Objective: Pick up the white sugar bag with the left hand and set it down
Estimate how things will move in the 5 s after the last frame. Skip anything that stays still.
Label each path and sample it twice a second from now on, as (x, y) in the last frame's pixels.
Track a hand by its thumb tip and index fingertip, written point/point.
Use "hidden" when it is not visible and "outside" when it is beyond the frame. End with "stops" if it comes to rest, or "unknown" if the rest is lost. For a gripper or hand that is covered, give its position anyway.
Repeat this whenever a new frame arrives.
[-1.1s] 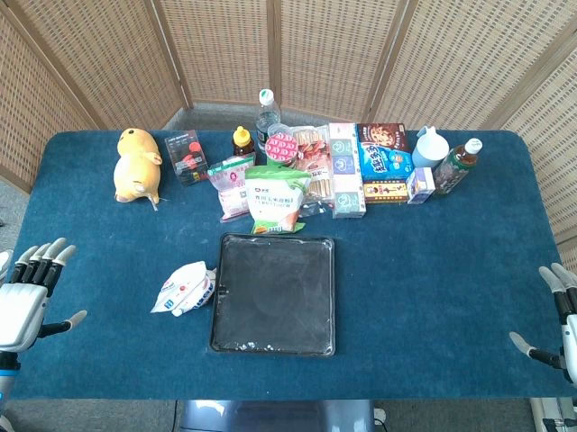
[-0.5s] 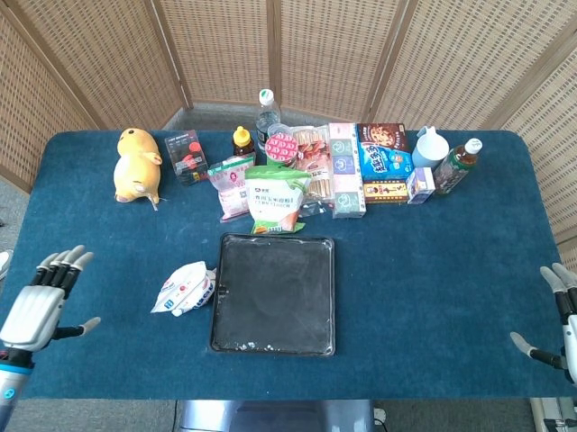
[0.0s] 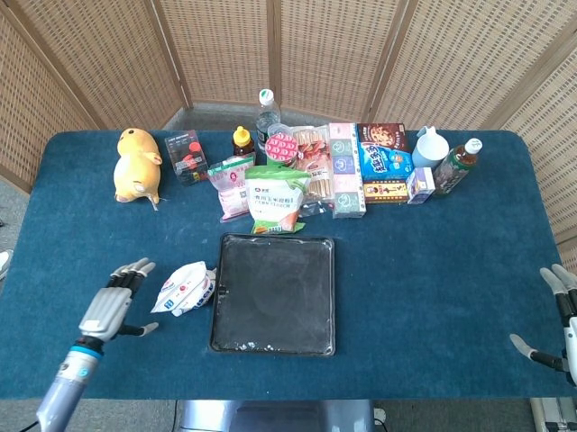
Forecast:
white sugar bag: (187, 288) (191, 288) (192, 288) (182, 283) (202, 282) (233, 287) (238, 287) (223, 274) (211, 270) (204, 276) (197, 288)
left robot hand: (158, 325)/(154, 264) (194, 316)/(187, 257) (195, 295)/(194, 266) (183, 283)/(184, 258) (194, 268)/(200, 250) (239, 277)/(252, 274) (253, 280)/(268, 286) (228, 267)/(239, 261) (200, 264)/(203, 236) (195, 286)/(187, 232) (163, 291)/(149, 226)

